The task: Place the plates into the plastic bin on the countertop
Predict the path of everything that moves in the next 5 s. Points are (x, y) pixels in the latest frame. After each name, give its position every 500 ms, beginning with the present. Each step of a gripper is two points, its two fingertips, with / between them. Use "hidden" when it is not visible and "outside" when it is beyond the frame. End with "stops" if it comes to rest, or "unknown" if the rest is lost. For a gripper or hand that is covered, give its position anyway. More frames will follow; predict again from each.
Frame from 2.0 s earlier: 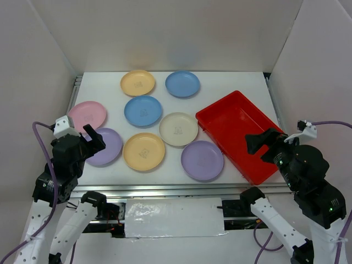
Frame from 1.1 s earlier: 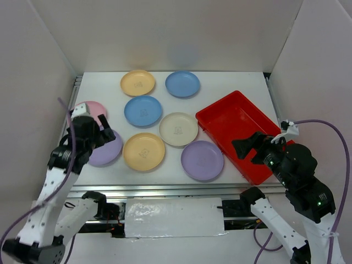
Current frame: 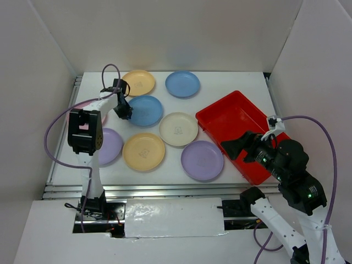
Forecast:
blue plate: (144, 111) (139, 100) (212, 96) (233, 111) (230, 121) (232, 123) (232, 123) (232, 123) (232, 123) hidden (232, 123)
purple plate: (202, 161) (202, 161) (202, 161) (202, 161) (202, 161) (202, 161) (202, 161) (196, 166) (180, 167) (226, 122) (243, 120)
robot's left gripper: (128, 119)/(129, 118) (122, 109)/(123, 107) (191, 96)/(192, 96) (214, 109)/(216, 109) (204, 103)/(220, 104) (123, 113)/(142, 106) (99, 143)/(120, 138) (100, 144)/(121, 139) stops
robot's right gripper: (221, 140)/(237, 140) (221, 140)/(237, 140) (238, 133)/(254, 139) (251, 140)/(267, 146) (242, 143)/(258, 148) (198, 150)/(215, 152) (176, 167)/(192, 164) (175, 172)/(177, 172) (157, 176)/(158, 176) (207, 108)/(208, 108) (226, 107)/(226, 107)

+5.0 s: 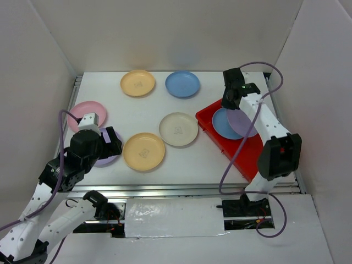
purple plate: (244, 120) (232, 121) stops
cream plate: (178, 129) (178, 129) (178, 129) (178, 129) (178, 129) (177, 128) (180, 123) (212, 121) (231, 120) stops
robot's right gripper: (227, 106)/(228, 107) (214, 101)/(229, 105) (175, 104)/(195, 106) (184, 127)/(200, 135) (187, 134)/(198, 141) (191, 139)/(193, 141) (183, 121)/(183, 122) (221, 109)/(221, 109) (246, 132)/(247, 133) (235, 114)/(247, 129) (158, 147)/(176, 148)

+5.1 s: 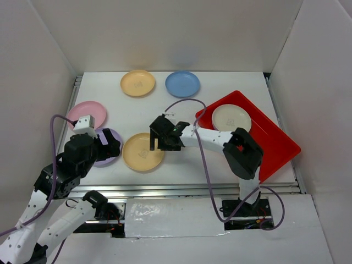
yellow plate: (144, 152) (144, 152) (186, 126) (234, 116) (232, 120) stops
purple plate: (101, 147) (101, 147) (101, 147) (101, 147) (101, 147) (101, 147) (101, 147) (101, 147) (135, 135) (214, 105) (234, 118)
robot's left gripper: (99, 145)/(120, 141) (98, 145)/(119, 141) (98, 145)/(119, 141) (99, 145)/(120, 141) (100, 145)/(121, 142) (92, 149)/(112, 141) (82, 152)/(101, 142) (81, 152)/(101, 142) (83, 151)/(102, 141) (84, 151)/(103, 141) (87, 150)/(107, 141)
robot's right gripper: (154, 148)/(172, 148) (163, 152)/(167, 152) (204, 127)/(204, 127) (252, 132)/(252, 132) (242, 119)/(252, 132) (146, 144)/(163, 144) (112, 140)/(129, 141) (120, 144)/(125, 145) (152, 151)/(152, 151) (235, 117)/(235, 117) (245, 117)/(254, 131)

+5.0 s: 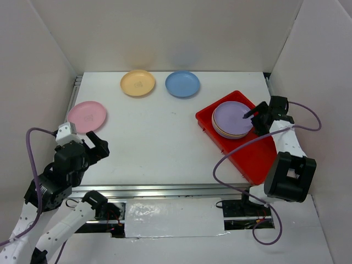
pink plate: (87, 117) (87, 117) (87, 117) (87, 117) (114, 119) (153, 124) (163, 135) (186, 121) (226, 118) (233, 118) (233, 118)
robot's left gripper: (87, 150)/(107, 141) (104, 143)/(120, 131) (90, 149)/(91, 131) (83, 136)/(83, 122) (91, 132)/(91, 132) (135, 132)/(135, 132) (144, 142)/(144, 141) (125, 143)/(142, 134) (117, 145)/(135, 138) (121, 148)/(139, 142) (125, 135)/(134, 122)
robot's right gripper: (245, 117)/(254, 131) (214, 115)/(227, 124) (179, 154)/(191, 156) (170, 164)/(182, 163) (172, 159)/(185, 158) (168, 127)/(187, 128) (179, 130)/(189, 130) (204, 123)/(204, 123) (249, 130)/(249, 130) (247, 112)/(257, 127) (201, 138)/(211, 144)

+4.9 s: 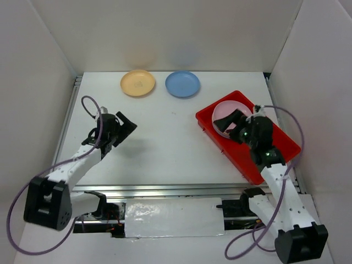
yellow plate: (137, 83) (137, 83) (139, 86) (146, 116) (151, 138) (192, 124) (229, 115) (235, 116) stops
robot's left gripper: (123, 137)/(136, 125) (132, 101)/(137, 87) (133, 96)/(133, 96) (130, 119)/(130, 119) (133, 144)/(133, 144) (111, 149)/(127, 139) (109, 150)/(126, 142) (118, 147)/(135, 140) (154, 114)/(165, 104) (163, 92)/(171, 83) (164, 94)/(164, 94)
robot's right gripper: (215, 121)/(227, 130) (189, 153)/(197, 152) (192, 148)/(201, 148) (178, 124)/(196, 127) (169, 136)/(184, 136) (193, 129)/(193, 129) (252, 125)/(252, 125) (239, 108)/(250, 122) (208, 133)/(221, 140) (206, 141)/(218, 145) (207, 143)/(220, 147)

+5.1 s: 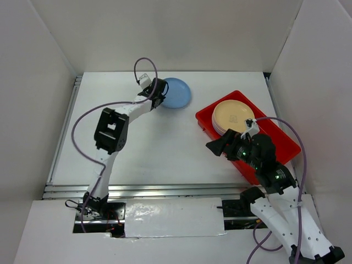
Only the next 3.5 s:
blue plate: (174, 93) (166, 114) (161, 128) (191, 114) (229, 109) (235, 116) stops
robot's left gripper: (158, 98)/(158, 98) (142, 108)/(142, 108) (137, 124)/(137, 124) (126, 134)/(145, 130) (98, 140)/(119, 137) (98, 143)/(120, 141) (70, 127)/(95, 119) (51, 153)/(74, 142)
robot's right gripper: (206, 143)/(220, 147) (188, 121)/(205, 124) (181, 125)/(195, 128) (191, 125)/(191, 125) (259, 121)/(259, 121) (254, 103)/(265, 119) (257, 121)/(277, 130) (281, 158)/(301, 161)

